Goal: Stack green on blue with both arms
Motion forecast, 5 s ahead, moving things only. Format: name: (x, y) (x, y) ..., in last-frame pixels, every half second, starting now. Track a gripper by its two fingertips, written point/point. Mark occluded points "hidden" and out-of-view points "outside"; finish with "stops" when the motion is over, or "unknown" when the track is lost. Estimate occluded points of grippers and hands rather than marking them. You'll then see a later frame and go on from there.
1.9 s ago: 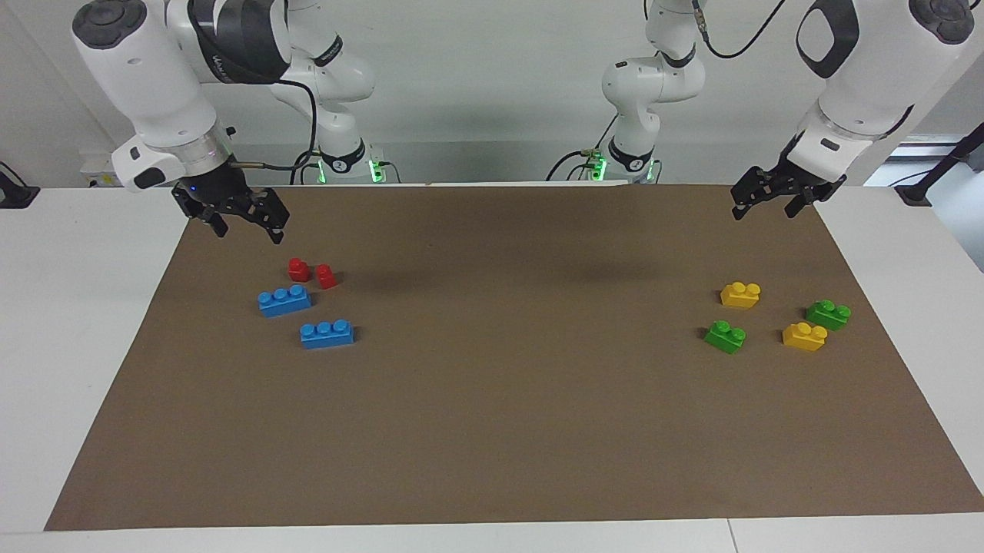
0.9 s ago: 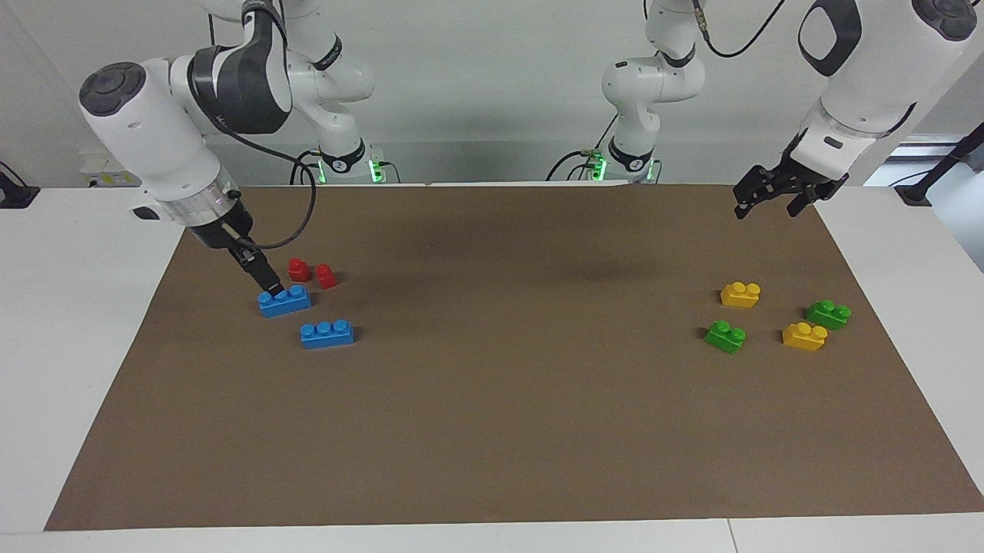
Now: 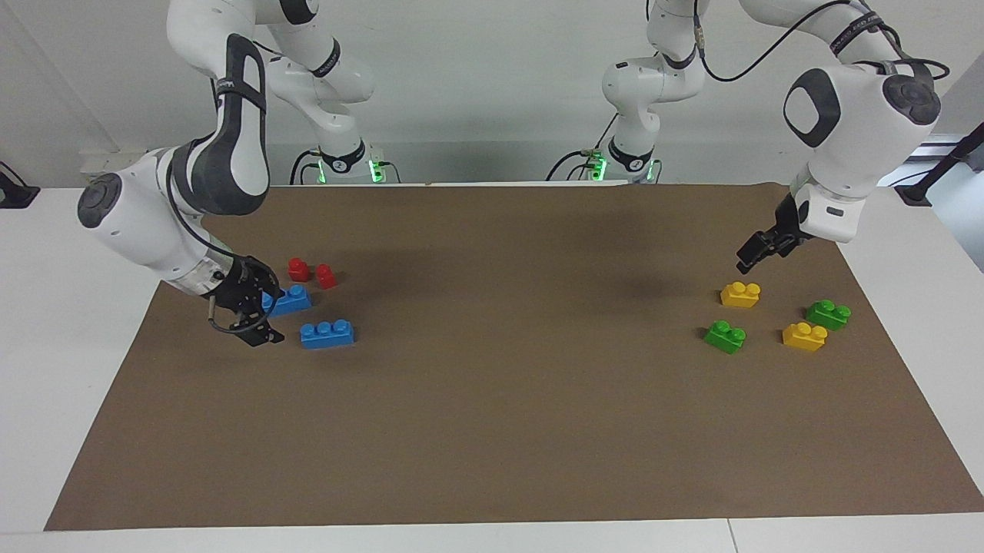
long blue brick: (326, 333) (326, 333) (326, 333) (326, 333) (326, 333) (328, 336) (345, 332) (419, 310) (486, 297) (513, 295) (519, 295)
green brick: (724, 336) (724, 336) (724, 336) (724, 336) (724, 336) (724, 336) (723, 336) (721, 335) (702, 324) (654, 304) (594, 286)
robot's left gripper: (746, 268)/(782, 253) (755, 307)/(779, 283) (758, 330)/(774, 302) (745, 347)/(754, 317) (738, 358)/(747, 328) (736, 360)/(745, 330) (734, 357)/(740, 336) (734, 353)/(737, 342) (718, 341)/(722, 330) (667, 321)/(669, 308) (605, 301)/(604, 287)
robot's right gripper: (281, 300)/(281, 340) (293, 312)/(292, 352) (304, 319)/(301, 358) (308, 323)/(304, 360) (314, 326)/(312, 360) (314, 336)/(312, 353) (320, 336)/(320, 350) (400, 312)/(402, 326) (470, 299)/(471, 313) (500, 293)/(500, 306) (505, 293)/(504, 305)

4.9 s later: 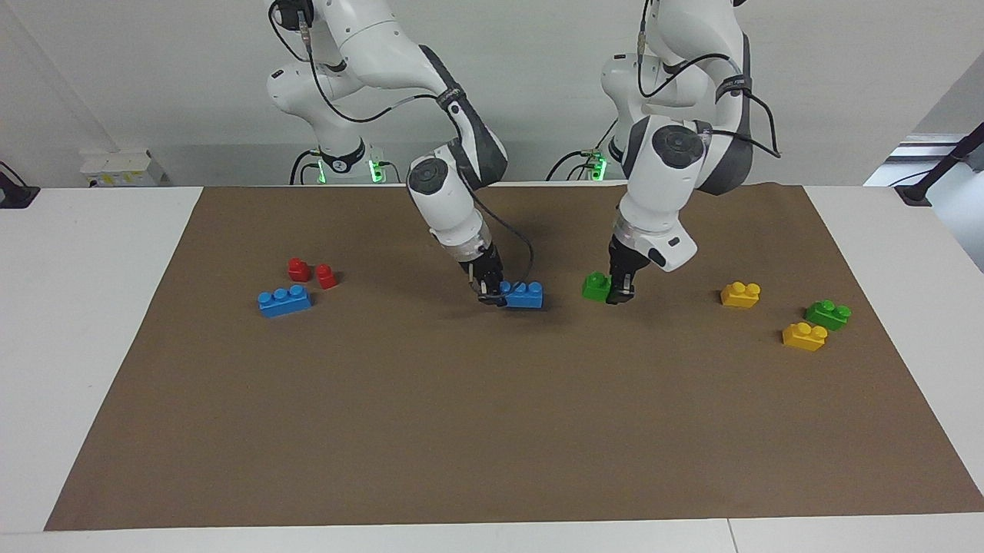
green brick: (598, 287) (562, 277) (532, 269) (528, 271) (526, 275) (525, 283) stops
robot's left gripper: (613, 303)/(612, 289) (563, 285)/(561, 272) (548, 281)/(547, 269) (541, 283)/(539, 271) (541, 288)/(539, 277) (538, 294)/(536, 284) (538, 298)/(536, 287) (555, 307)/(551, 277) (600, 309)/(599, 277) (635, 315)/(644, 282) (693, 313)/(715, 282)
robot's right gripper: (505, 293)/(504, 305) (504, 293)/(503, 305) (503, 294)/(502, 306) (503, 294)/(502, 306) (503, 294)/(502, 306) (503, 294)/(502, 306) (503, 294)/(502, 306) (501, 293)/(500, 308) (491, 288)/(487, 320) (439, 294)/(446, 326) (369, 294)/(393, 317)

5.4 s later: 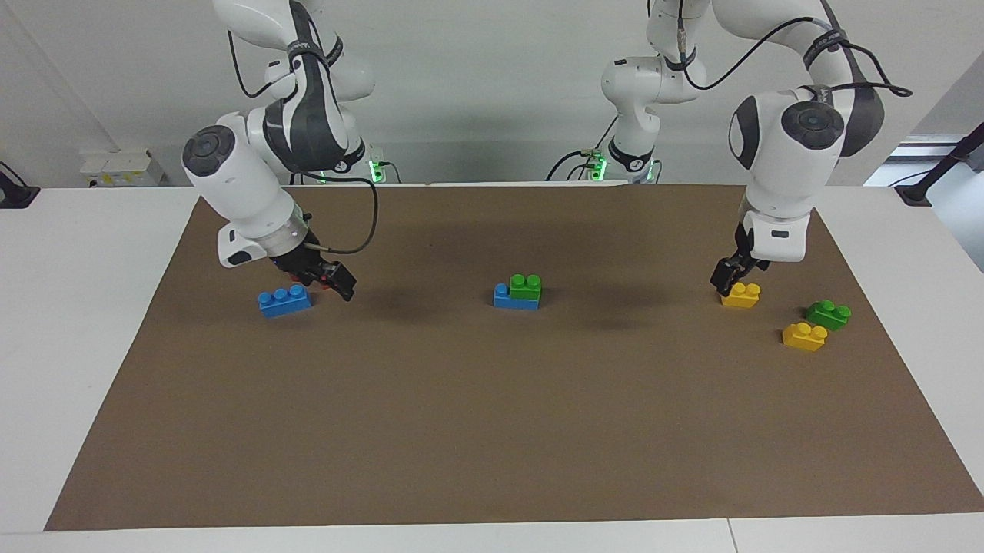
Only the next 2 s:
robot's left gripper: (727, 291)/(762, 267) (735, 231)/(782, 220) (730, 196)/(778, 189) stops
robot's right gripper: (310, 284)/(348, 296) (269, 247)/(318, 249) (257, 217)/(308, 219) (248, 221)/(300, 222) (235, 223)/(289, 224)

